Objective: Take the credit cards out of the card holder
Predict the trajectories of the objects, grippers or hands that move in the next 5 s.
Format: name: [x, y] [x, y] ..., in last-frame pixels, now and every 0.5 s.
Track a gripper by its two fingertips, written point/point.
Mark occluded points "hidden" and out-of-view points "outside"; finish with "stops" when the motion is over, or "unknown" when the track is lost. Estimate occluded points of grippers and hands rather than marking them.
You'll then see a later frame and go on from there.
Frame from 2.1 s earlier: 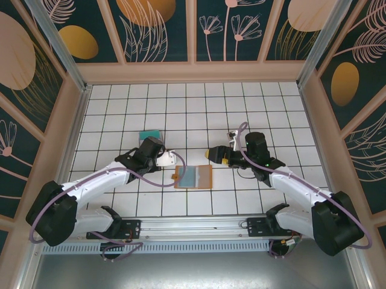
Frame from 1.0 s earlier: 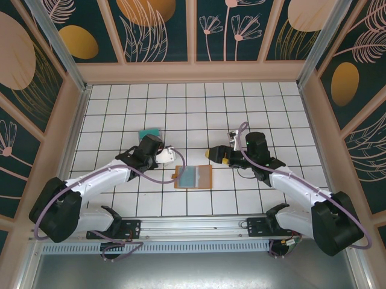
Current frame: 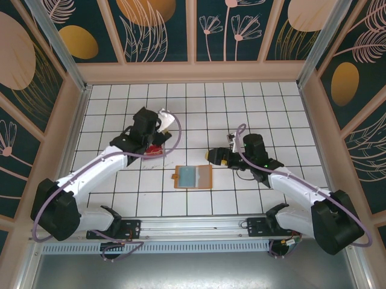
robot's left gripper: [149, 112]/[166, 129] [157, 124]/[170, 125] [172, 160]/[179, 158] [178, 172]/[184, 170] [180, 175]/[186, 174] [188, 176]/[196, 173] [203, 172]/[209, 171] [182, 164]/[183, 164] [181, 169]/[182, 169] [182, 172]/[182, 172] [182, 173]/[182, 173]
robot's right gripper: [206, 154]/[217, 155] [207, 169]/[212, 169] [209, 174]/[210, 174] [208, 174]/[209, 174] [208, 174]/[208, 174] [208, 174]/[208, 174] [208, 174]/[208, 174] [209, 170]/[211, 170] [202, 162]/[208, 162] [196, 166]/[198, 166] [193, 171]/[195, 171]

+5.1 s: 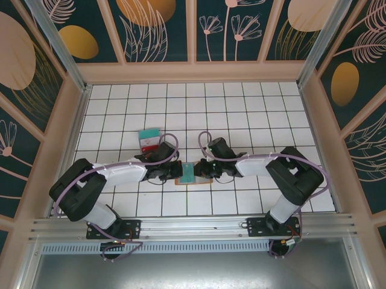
teal credit card: [187, 173] [188, 172] [198, 172] [207, 159] [203, 148] [204, 145] [185, 136] [167, 128] hidden hidden hidden
robot's left gripper: [182, 173]/[182, 173] [182, 173]/[183, 173] [182, 172]/[182, 172] [182, 160]/[190, 158] [196, 146]/[201, 144] [199, 143]/[199, 143] [192, 138]/[192, 138] [165, 129]/[166, 129] [152, 134]/[152, 134] stops
robot's right gripper: [192, 171]/[194, 171] [193, 171]/[193, 171] [203, 170]/[203, 170] [212, 158]/[212, 158] [209, 147]/[209, 147] [210, 145]/[210, 145] [207, 146]/[216, 149] [208, 145]/[217, 147] [207, 144]/[217, 145] stops

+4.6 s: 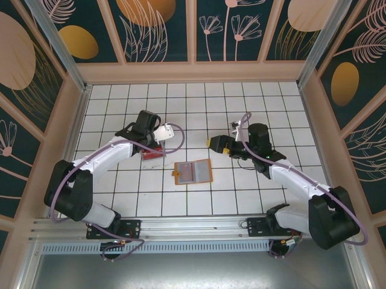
robot's left gripper: [155, 133]/[155, 134] [152, 130]/[153, 134] [147, 122]/[151, 130] [135, 99]/[154, 110] [140, 128]/[152, 127] [166, 158]/[172, 155] [179, 168]/[186, 166] [176, 171]/[183, 169] [181, 171]/[188, 169] [189, 170]/[196, 168] [202, 166]/[208, 164]
robot's right gripper: [207, 141]/[218, 143] [208, 142]/[218, 144] [208, 142]/[218, 144] [207, 144]/[218, 146] [205, 162]/[211, 162] [206, 168]/[208, 168] stops

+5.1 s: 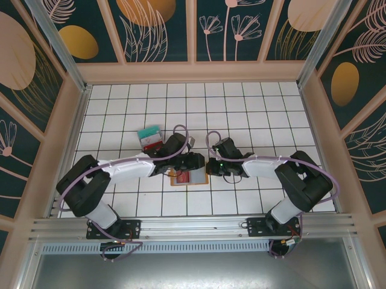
red credit card: [183, 173] [184, 173] [184, 173] [184, 173] [185, 173] [187, 173] [193, 171] [200, 167] [198, 156] [195, 152] [192, 150]
robot's left gripper: [200, 165]/[206, 163] [176, 161]/[179, 160] [178, 169]/[180, 169] [178, 172]/[180, 172] [179, 172]/[180, 172] [179, 172]/[179, 172] [179, 172]/[180, 172] [179, 169]/[182, 169] [188, 153]/[193, 150] [192, 150]/[193, 149] [192, 148]/[192, 148]
robot's right gripper: [206, 168]/[206, 168] [206, 163]/[209, 163] [195, 166]/[196, 166] [189, 168]/[191, 169] [188, 170]/[189, 170] [189, 170]/[189, 170] [198, 169]/[198, 169] [204, 164]/[204, 164] [203, 153]/[203, 153] [201, 149]/[202, 149] [199, 150]/[205, 152]

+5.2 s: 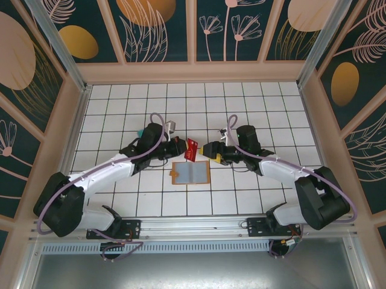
red credit card: [191, 150] [171, 145] [162, 143] hidden hidden hidden hidden hidden [153, 146] stops
robot's left gripper: [188, 146]/[188, 145] [166, 139]/[166, 139] [159, 139]/[159, 139] [158, 143]/[158, 143] [157, 146]/[158, 147] [160, 141]/[160, 141] [158, 144]/[158, 145] [155, 142]/[157, 147] [150, 127]/[159, 139] [154, 117]/[165, 119] [163, 156]/[171, 153]
robot's right gripper: [199, 151]/[207, 153] [201, 149]/[211, 151] [201, 149]/[212, 151] [201, 149]/[212, 151] [201, 149]/[212, 150] [201, 149]/[212, 151] [202, 149]/[213, 151] [202, 149]/[213, 151] [202, 149]/[213, 151] [203, 163]/[209, 163] [205, 172]/[208, 172]

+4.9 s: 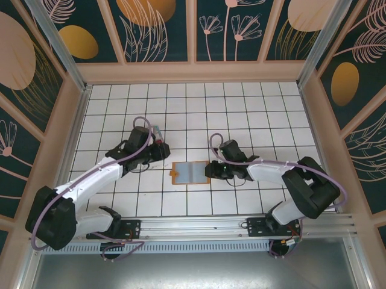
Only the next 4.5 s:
robot's left gripper: [161, 151]/[169, 149] [174, 166]/[181, 164] [177, 168]/[185, 166] [184, 169]/[192, 167] [195, 167]/[203, 166] [183, 159]/[192, 158] [176, 165]/[184, 164] [176, 168]/[185, 167] [185, 169]/[194, 167] [199, 166]/[206, 165]

